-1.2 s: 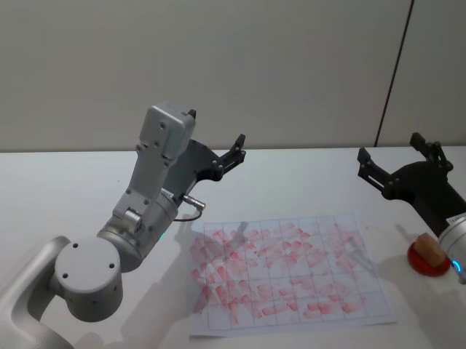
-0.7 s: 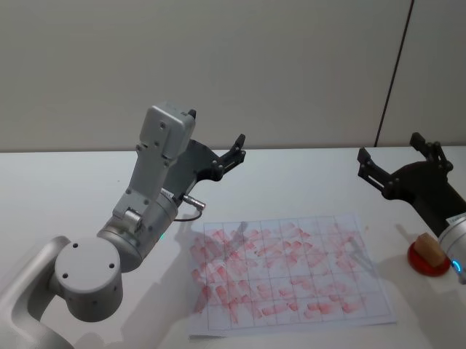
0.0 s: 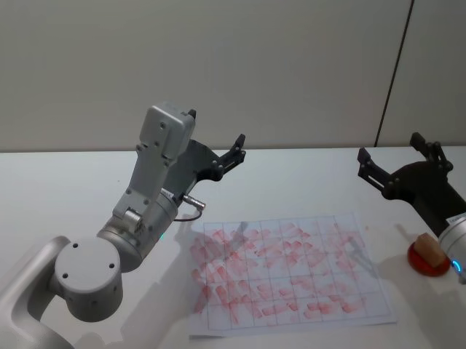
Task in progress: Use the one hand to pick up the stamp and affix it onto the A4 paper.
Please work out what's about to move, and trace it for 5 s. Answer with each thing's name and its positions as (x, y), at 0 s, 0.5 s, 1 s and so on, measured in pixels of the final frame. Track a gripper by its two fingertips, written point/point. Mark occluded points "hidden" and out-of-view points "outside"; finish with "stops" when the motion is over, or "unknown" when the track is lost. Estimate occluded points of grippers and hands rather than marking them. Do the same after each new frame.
wooden stamp: (430, 250) (430, 250) (430, 250) (430, 250) (430, 250) (430, 250) (431, 249) (436, 254) (441, 256) (444, 234) (437, 209)
round red ink pad: (429, 259) (429, 259) (429, 259) (429, 259) (429, 259) (429, 259) (429, 259) (434, 262) (439, 266) (441, 263) (443, 262)
robot's right gripper: (361, 156)/(411, 141) (365, 158)/(414, 144) (378, 183)/(426, 172) (394, 214)/(441, 204) (403, 234)/(449, 223) (402, 248)/(440, 238) (417, 243)/(434, 238) (432, 248)/(441, 245) (438, 256)/(447, 254) (443, 241)/(452, 239) (438, 197)/(448, 194)

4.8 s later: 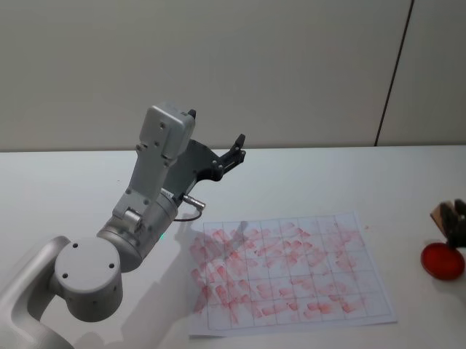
wooden stamp: (446, 220) (413, 209) (366, 223) (342, 240) (331, 252) (331, 256) (330, 260) (331, 234) (351, 196) (390, 214) (419, 238)
robot's right gripper: (444, 211)/(454, 208) (411, 198)/(420, 194) (362, 216)/(370, 211) (338, 233)/(345, 228) (326, 246)/(333, 241) (324, 256)/(332, 251) (325, 259)/(332, 253) (327, 227)/(335, 222) (349, 189)/(358, 184) (386, 208)/(395, 204) (414, 230)/(423, 227)

